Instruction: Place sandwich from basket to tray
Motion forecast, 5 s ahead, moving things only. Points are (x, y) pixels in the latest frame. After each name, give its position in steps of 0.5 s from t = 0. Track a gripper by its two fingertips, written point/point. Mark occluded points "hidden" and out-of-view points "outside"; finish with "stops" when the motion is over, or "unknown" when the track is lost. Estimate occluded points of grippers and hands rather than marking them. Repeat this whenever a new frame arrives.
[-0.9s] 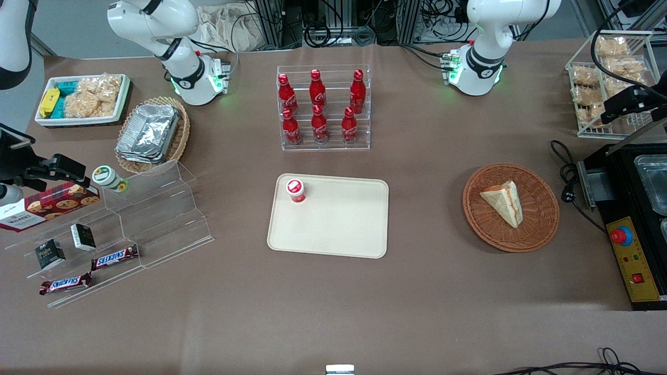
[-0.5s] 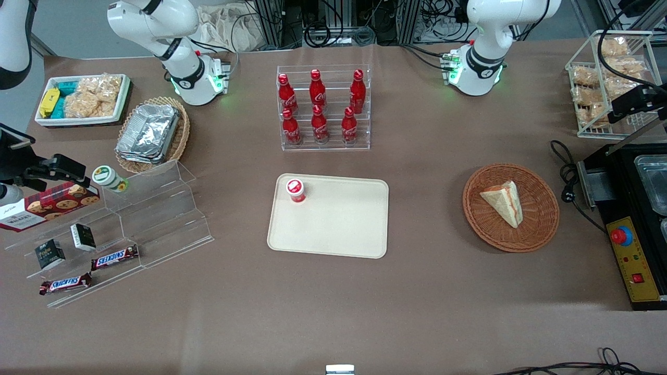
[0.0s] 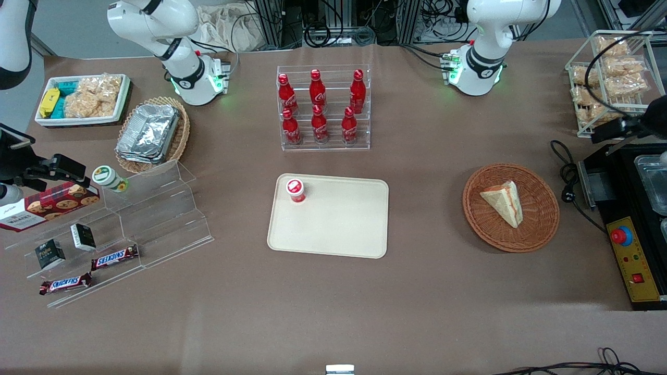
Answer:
wrapped triangular sandwich: (504, 202) (504, 202) (504, 202) (504, 202) (504, 202) (506, 205) (523, 187) (504, 150) (445, 152) (404, 187) (377, 205)
gripper: (595, 145)/(636, 139) (555, 181)/(587, 172) (523, 200)/(549, 187) (500, 206)/(523, 193) (491, 208)/(511, 197) (499, 206)/(507, 202) (525, 188)/(535, 183) (495, 140)/(510, 137) (427, 138)/(441, 135) (384, 178)/(397, 177) (372, 201)/(383, 200)

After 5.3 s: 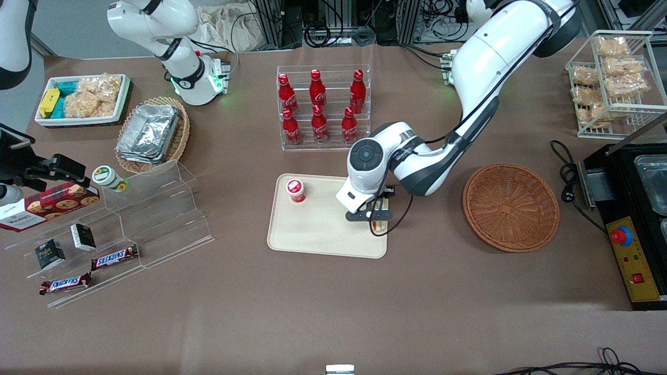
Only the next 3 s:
gripper: (366, 204)/(377, 203) (358, 206)/(378, 205) (370, 218)/(401, 209) (419, 212)/(451, 194) (482, 188)/(519, 172) (564, 164)/(605, 154) (592, 143)/(633, 135)

